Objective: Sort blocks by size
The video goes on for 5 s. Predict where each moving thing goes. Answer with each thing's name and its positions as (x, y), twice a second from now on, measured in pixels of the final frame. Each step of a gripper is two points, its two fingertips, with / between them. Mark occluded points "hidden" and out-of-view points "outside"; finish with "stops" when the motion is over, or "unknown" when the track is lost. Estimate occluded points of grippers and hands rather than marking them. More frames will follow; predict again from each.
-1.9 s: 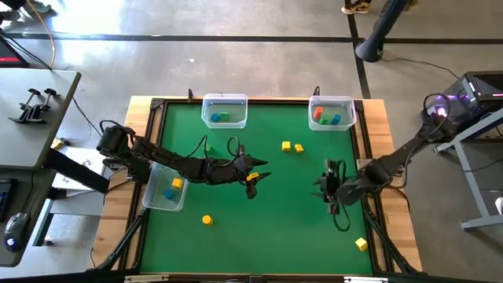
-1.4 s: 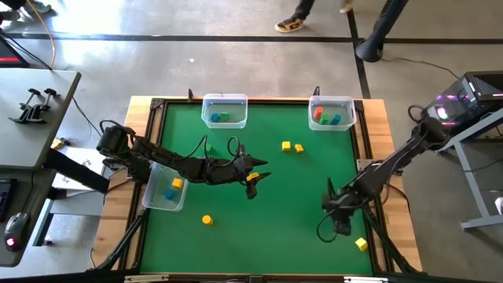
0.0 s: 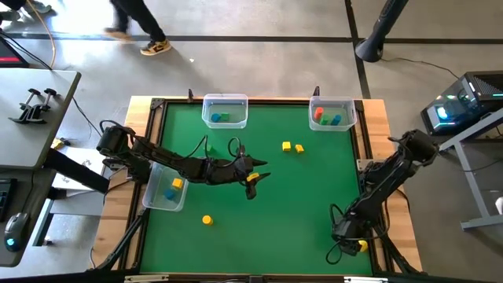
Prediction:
yellow cube: (362, 244) hidden hidden hidden (310, 207) (297, 195) (293, 194) (292, 193) (291, 194) (284, 192) (251, 175)
robot's left gripper: (267, 164)/(270, 173) (267, 164)/(270, 173) (267, 164)/(270, 173) (267, 164)/(270, 173) (270, 175)/(271, 185) (291, 186)/(291, 196) (293, 185)/(291, 199) (294, 186)/(292, 199) (296, 190)/(293, 203) (295, 192)/(293, 201) (293, 191)/(292, 199)
robot's right gripper: (364, 251)/(371, 240) (368, 252)/(372, 240) (365, 245)/(367, 239) (343, 232)/(344, 225) (312, 211)/(311, 203) (294, 203)/(291, 196) (294, 200)/(291, 193) (293, 199)/(290, 192) (291, 199)/(288, 192) (291, 200)/(288, 192) (299, 190)/(299, 179)

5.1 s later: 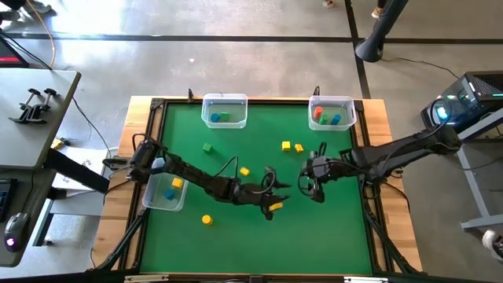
robot's left gripper: (291, 187)/(290, 195) (246, 162)/(249, 170) (241, 163)/(244, 175) (241, 166)/(243, 175) (243, 171)/(243, 173) (252, 149)/(252, 151) (242, 110)/(242, 112) (237, 112)/(238, 113) (237, 112)/(240, 114) (233, 110)/(237, 115) (239, 104)/(243, 109)
robot's right gripper: (300, 188)/(301, 177) (301, 189)/(302, 177) (300, 191)/(301, 178) (299, 191)/(300, 179) (298, 203)/(298, 191) (299, 207)/(300, 194) (295, 211)/(297, 198) stops

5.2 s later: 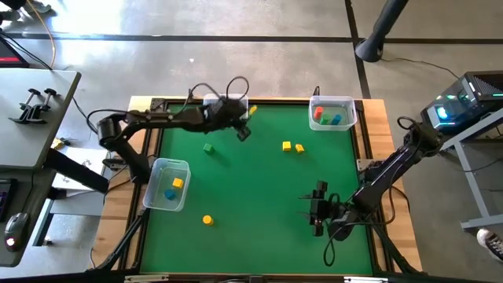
yellow cylinder: (207, 220) (207, 220) (207, 220) (207, 220) (207, 220) (207, 220) (208, 220) (209, 220) (222, 216) (252, 198) (264, 184)
robot's left gripper: (243, 113)/(247, 118) (253, 134)/(257, 141) (282, 175)/(283, 184) (266, 194)/(266, 202) (206, 210)/(209, 217) (200, 215)/(206, 225) (204, 212)/(210, 223) (208, 214)/(212, 223) (212, 215)/(214, 220) (253, 195)/(254, 200) (259, 178)/(260, 183)
robot's right gripper: (297, 211)/(299, 199) (298, 209)/(300, 197) (298, 209)/(301, 197) (298, 207)/(301, 195) (293, 204)/(295, 192) (288, 205)/(289, 193) (288, 206)/(289, 193) (288, 206)/(290, 193) (288, 206)/(289, 193) (289, 209)/(287, 195) (278, 198)/(279, 185)

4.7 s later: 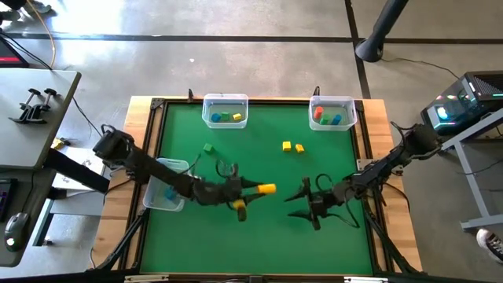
yellow cylinder: (266, 189) (262, 181) (262, 182) (262, 184) (270, 178) (296, 148) (321, 118) (328, 105) hidden hidden hidden
robot's right gripper: (288, 215)/(285, 202) (273, 193)/(274, 181) (267, 191)/(267, 179) (262, 190)/(262, 182) (267, 186)/(269, 178) (296, 154)/(300, 147) (325, 124)/(330, 120) (330, 109)/(335, 105) (332, 111)/(337, 107) (330, 114)/(335, 111) (329, 115)/(334, 112)

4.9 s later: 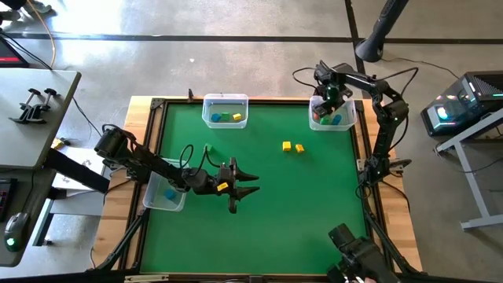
robot's left gripper: (259, 179)/(260, 188) (259, 179)/(260, 188) (259, 179)/(260, 188) (259, 179)/(260, 188) (259, 180)/(259, 189) (259, 182)/(259, 191) (238, 165)/(244, 173) (224, 149)/(231, 153) (230, 147)/(235, 154) (202, 146)/(209, 149) (203, 145)/(213, 150)
robot's right gripper: (329, 115)/(334, 112) (329, 117)/(336, 111) (336, 104)/(344, 98) (324, 101)/(330, 93) (305, 131)/(309, 122) (294, 172)/(294, 161) (290, 185)/(290, 174) (287, 186)/(288, 175) (287, 186)/(288, 175) (285, 184)/(287, 173) (278, 183)/(281, 172)

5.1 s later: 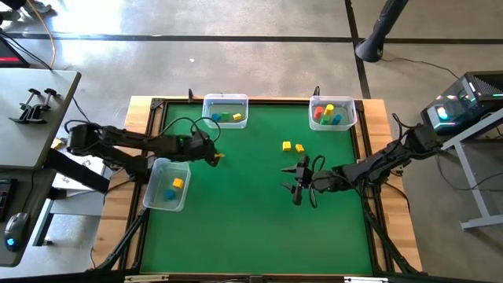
robot's left gripper: (203, 146)/(213, 151) (207, 149)/(214, 153) (216, 145)/(219, 148) (243, 163)/(244, 169) (199, 189)/(201, 194) (164, 181)/(168, 185) (166, 173)/(171, 175) (162, 178)/(167, 180) (161, 180)/(166, 182) (170, 183)/(175, 185) (170, 185)/(176, 187)

